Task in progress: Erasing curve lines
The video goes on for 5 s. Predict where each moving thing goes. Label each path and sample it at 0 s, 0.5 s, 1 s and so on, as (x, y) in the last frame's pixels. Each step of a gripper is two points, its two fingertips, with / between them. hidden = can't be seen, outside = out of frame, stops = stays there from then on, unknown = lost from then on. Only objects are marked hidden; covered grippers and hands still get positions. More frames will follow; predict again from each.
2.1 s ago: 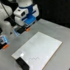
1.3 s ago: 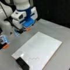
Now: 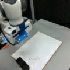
gripper: (18, 44)/(26, 37) (15, 49)/(23, 42) (14, 56)/(22, 49) (14, 59)/(23, 51) (17, 61)/(25, 53) (16, 63)/(25, 56) (15, 65)/(25, 59) (18, 65)/(27, 58) (16, 66)/(26, 59) (16, 66)/(25, 59) (17, 66)/(25, 59)

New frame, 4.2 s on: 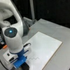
black whiteboard eraser: (23, 64) (23, 64) (23, 64) (23, 64) (23, 64) (23, 64) (23, 64) (22, 61) (22, 60) (22, 60) (23, 59)
gripper: (16, 66)/(25, 59) (17, 66)/(25, 59) (18, 67)/(26, 59) (18, 67)/(26, 60) (18, 67)/(26, 60) (20, 66)/(25, 62) (20, 66)/(25, 62) (18, 62)/(23, 58) (18, 60)/(23, 56) (21, 57)/(26, 54) (19, 58)/(25, 55)

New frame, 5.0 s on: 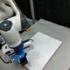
black whiteboard eraser: (23, 59) (24, 61) (26, 59) (26, 59) (26, 59) (26, 59) (26, 59) (26, 59) (26, 59) (27, 59) (28, 59)
gripper: (19, 58)/(25, 55) (21, 59)/(27, 57) (23, 58)/(29, 56) (23, 58)/(29, 56) (23, 58)/(29, 56) (23, 58)/(29, 56) (23, 58)/(29, 56) (23, 58)/(29, 56) (23, 58)/(29, 56) (24, 58)/(29, 57) (25, 58)/(30, 57)

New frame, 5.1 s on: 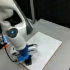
black whiteboard eraser: (28, 59) (30, 59) (32, 58) (34, 58) (34, 58) (34, 58) (35, 58) (35, 58) (36, 57) (37, 57) (38, 56)
gripper: (25, 58)/(31, 57) (28, 57)/(33, 56) (29, 57)/(35, 55) (31, 57)/(37, 55) (32, 57)/(37, 55) (32, 57)/(37, 55) (32, 57)/(38, 55) (32, 57)/(38, 55) (33, 56)/(38, 54) (34, 56)/(39, 54) (35, 56)/(40, 53)

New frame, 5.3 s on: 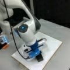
black whiteboard eraser: (39, 56) (41, 54) (43, 52) (43, 57) (41, 60) (36, 60) (28, 59) (19, 58) (17, 62) (19, 64) (21, 65)
gripper: (36, 55)/(41, 53) (38, 53)/(43, 50) (40, 52)/(45, 49) (40, 54)/(45, 52) (37, 59)/(43, 56) (34, 60)/(40, 56) (24, 58)/(29, 54) (15, 59)/(20, 55) (13, 64)/(18, 59) (19, 66)/(23, 61) (20, 67)/(25, 62)

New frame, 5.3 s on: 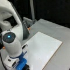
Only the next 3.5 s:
gripper: (19, 68)/(23, 63) (20, 68)/(24, 63) (21, 68)/(25, 63) (20, 69)/(26, 62) (17, 66)/(24, 58) (17, 59)/(26, 52) (21, 52)/(29, 45) (26, 46)/(33, 40)

